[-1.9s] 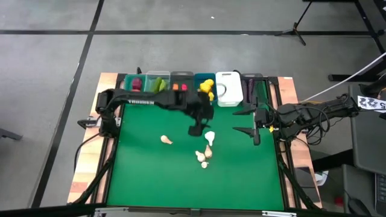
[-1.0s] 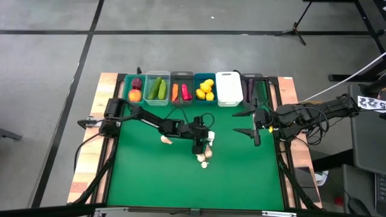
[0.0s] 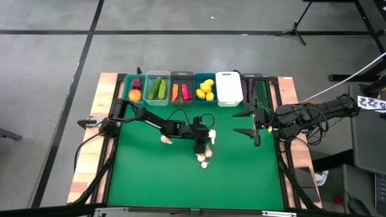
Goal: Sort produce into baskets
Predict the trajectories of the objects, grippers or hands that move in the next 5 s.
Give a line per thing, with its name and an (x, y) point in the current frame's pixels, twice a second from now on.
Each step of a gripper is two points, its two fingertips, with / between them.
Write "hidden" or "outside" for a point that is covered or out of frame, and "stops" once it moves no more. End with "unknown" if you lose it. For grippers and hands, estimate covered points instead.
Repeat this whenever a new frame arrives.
white mushroom: (212, 136) (220, 120) (223, 98) (226, 80) (227, 80) (227, 82) (226, 85) stops
robot's left gripper: (210, 132)/(211, 138) (217, 118)/(219, 123) (224, 94)/(227, 99) (225, 77)/(229, 80) (227, 76)/(231, 78) (224, 81)/(228, 83) (224, 85)/(228, 87) (225, 86)/(231, 90) (231, 87)/(236, 95) (208, 88)/(210, 100) (183, 112)/(183, 125)

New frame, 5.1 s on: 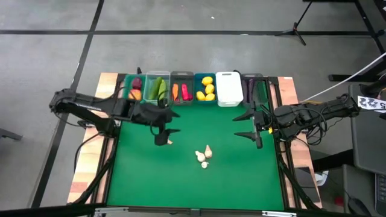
garlic bulb: (166, 140) (166, 140) (166, 140) (166, 140) (166, 140) (166, 140) (166, 140) (167, 139) (173, 135) (179, 124) (184, 115)
robot's left gripper: (180, 117)/(180, 130) (171, 132)/(171, 143) (167, 134)/(167, 144) (166, 131)/(167, 141) (167, 131)/(167, 141) (166, 134)/(166, 144) (166, 136)/(166, 143) (167, 136)/(167, 142) (173, 133)/(173, 139) (178, 123)/(180, 129) (183, 113)/(185, 118)

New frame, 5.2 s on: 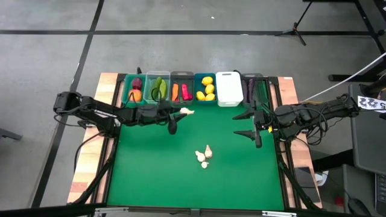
garlic bulb: (186, 112) (192, 102) (203, 91) (210, 83) (213, 78) (218, 77) (221, 75) (221, 75) (222, 80) (225, 83) (225, 86)
robot's left gripper: (184, 110)/(187, 115) (190, 101)/(193, 106) (201, 90)/(204, 94) (209, 83)/(211, 87) (212, 75)/(214, 79) (216, 77)/(219, 80) (219, 75)/(221, 79) (219, 77)/(221, 81) (221, 81)/(224, 84) (224, 79)/(228, 82) (223, 84)/(227, 86)

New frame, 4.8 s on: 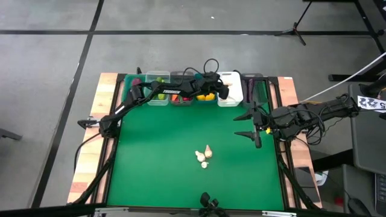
garlic bulb: (226, 85) (225, 87) (223, 90) hidden (222, 93) stops
robot's left gripper: (224, 83)/(228, 86) (223, 84)/(227, 87) (224, 84)/(229, 89) (225, 95)/(227, 104) (217, 128)/(215, 139) (208, 149)/(205, 160) (205, 153)/(200, 162) (205, 155)/(200, 163) (204, 155)/(200, 163) (204, 157)/(201, 162) (208, 151)/(206, 157)

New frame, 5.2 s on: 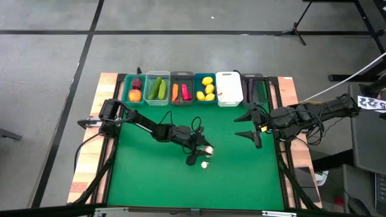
garlic bulb: (207, 150) (217, 125) (222, 104) (227, 93) (229, 84) (227, 84) (225, 86) (224, 88) (224, 91) (223, 96) (223, 96)
robot's left gripper: (213, 149)/(211, 155) (222, 122)/(224, 128) (223, 99)/(227, 104) (230, 89)/(234, 93) (231, 80)/(235, 83) (226, 81)/(231, 83) (227, 83)/(231, 86) (227, 87)/(230, 90) (226, 86)/(232, 92) (232, 85)/(237, 92) (231, 89)/(234, 98)
robot's right gripper: (235, 133)/(234, 121) (235, 133)/(234, 121) (235, 133)/(234, 121) (235, 133)/(234, 121) (235, 133)/(235, 122) (236, 134)/(236, 122) (236, 134)/(236, 122) (236, 134)/(236, 122) (236, 134)/(236, 122) (248, 127)/(247, 114) (264, 117)/(263, 107)

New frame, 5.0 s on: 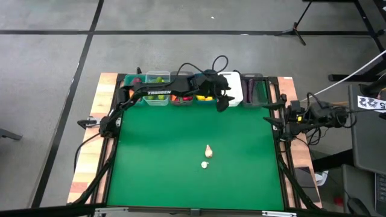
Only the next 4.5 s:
garlic bulb: (208, 152) (208, 152) (208, 152) (208, 152) (208, 152) (209, 151) (209, 151) (213, 136) (219, 113) (223, 89)
robot's left gripper: (231, 89)/(234, 98) (223, 108)/(223, 119) (214, 135)/(212, 146) (212, 142)/(210, 152) (213, 147)/(210, 156) (212, 149)/(210, 158) (212, 150)/(211, 156) (216, 140)/(215, 146) (221, 110)/(223, 117) (225, 80)/(229, 86)
robot's right gripper: (264, 117)/(263, 107) (249, 117)/(252, 109) (245, 128)/(245, 118) (245, 134)/(244, 124) stops

